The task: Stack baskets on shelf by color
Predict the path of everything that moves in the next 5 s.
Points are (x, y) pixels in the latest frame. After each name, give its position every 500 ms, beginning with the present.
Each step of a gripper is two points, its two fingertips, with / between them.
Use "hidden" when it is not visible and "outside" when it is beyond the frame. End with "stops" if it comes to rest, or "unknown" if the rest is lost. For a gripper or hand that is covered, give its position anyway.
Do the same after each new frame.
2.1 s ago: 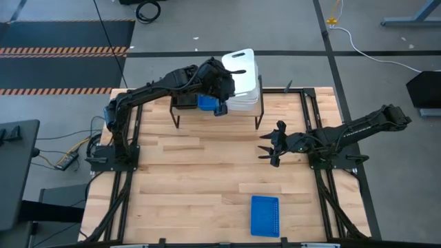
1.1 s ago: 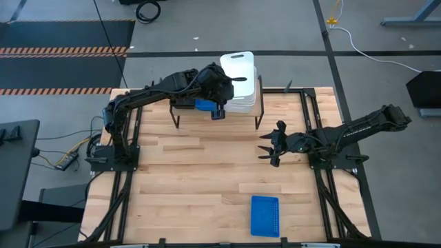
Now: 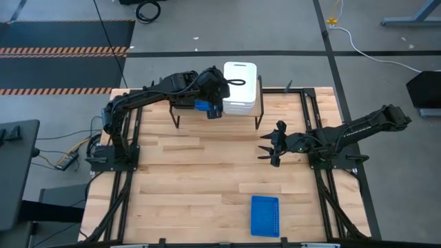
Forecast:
white plastic basket: (240, 84) (243, 89) (243, 89) (245, 89) (247, 88) (248, 89) (248, 87) (247, 84) stops
stack of white baskets: (239, 92) (242, 96) (242, 96) (244, 96) (246, 96) (247, 96) (247, 94) stops
robot's left gripper: (223, 94)/(223, 97) (218, 90)/(218, 93) (215, 98)/(216, 101) (223, 98)/(224, 100) (228, 102)/(228, 104) (228, 102)/(229, 104) (222, 98)/(222, 99) (221, 100)/(221, 101) (209, 89)/(209, 90) (212, 100)/(212, 101) (220, 103)/(220, 103)
robot's right gripper: (258, 146)/(260, 137) (259, 146)/(261, 138) (258, 146)/(260, 137) (258, 146)/(260, 137) (258, 146)/(260, 137) (257, 137)/(260, 128) (254, 124)/(257, 116) (253, 116)/(257, 108) (249, 123)/(252, 114) (248, 134)/(250, 125) (249, 140)/(250, 131)

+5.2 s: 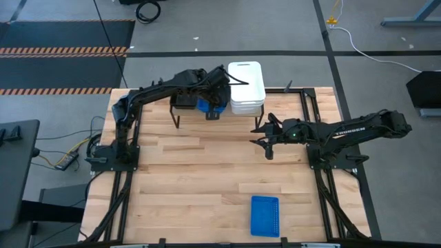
blue plastic basket: (265, 216) (265, 216) (265, 216) (265, 216) (265, 216) (265, 216) (265, 216) (264, 211) (245, 180) (236, 167) (236, 166)
robot's left gripper: (222, 103)/(222, 105) (224, 103)/(224, 104) (217, 95)/(217, 95) (216, 97)/(216, 97) (221, 104)/(221, 104) (207, 112)/(207, 112) (205, 126)/(205, 126) (204, 142)/(204, 142) (202, 151)/(202, 152) stops
robot's right gripper: (250, 140)/(250, 132) (250, 141)/(251, 133) (250, 141)/(251, 133) (256, 151)/(257, 143) (263, 164)/(262, 156) (264, 180)/(263, 171) (268, 202)/(269, 193) (264, 200)/(265, 191) (238, 167)/(239, 158) (234, 162)/(234, 153) (242, 186)/(240, 177)

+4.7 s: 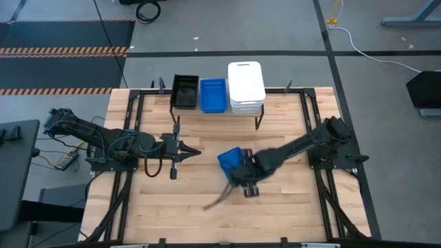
blue plastic basket: (236, 166) (236, 166) (236, 166) (228, 161) (213, 133) (210, 100) (212, 85) (212, 87) (213, 92) stops
robot's right gripper: (242, 178)/(241, 169) (243, 183)/(242, 174) (245, 182)/(243, 176) (237, 179)/(237, 178) (217, 153)/(217, 152) (209, 118)/(209, 118) (213, 103)/(213, 103) (215, 106)/(215, 106) (214, 106)/(214, 102) (213, 110)/(213, 105) (217, 122)/(217, 118)

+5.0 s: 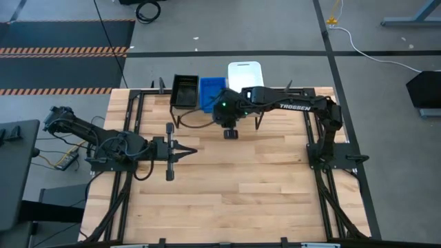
robot's left gripper: (197, 151)/(197, 151) (193, 139)/(193, 140) (172, 130)/(172, 130) (177, 137)/(176, 137) (177, 138)/(177, 138) (175, 138)/(175, 138) stops
robot's right gripper: (217, 122)/(217, 118) (226, 115)/(226, 111) (244, 120)/(244, 120) (257, 133)/(257, 132) (267, 140)/(267, 140) (269, 146)/(269, 146) (269, 145)/(269, 144) (269, 145)/(269, 145) (269, 143)/(269, 143) (271, 137)/(271, 137) (271, 137)/(271, 137)

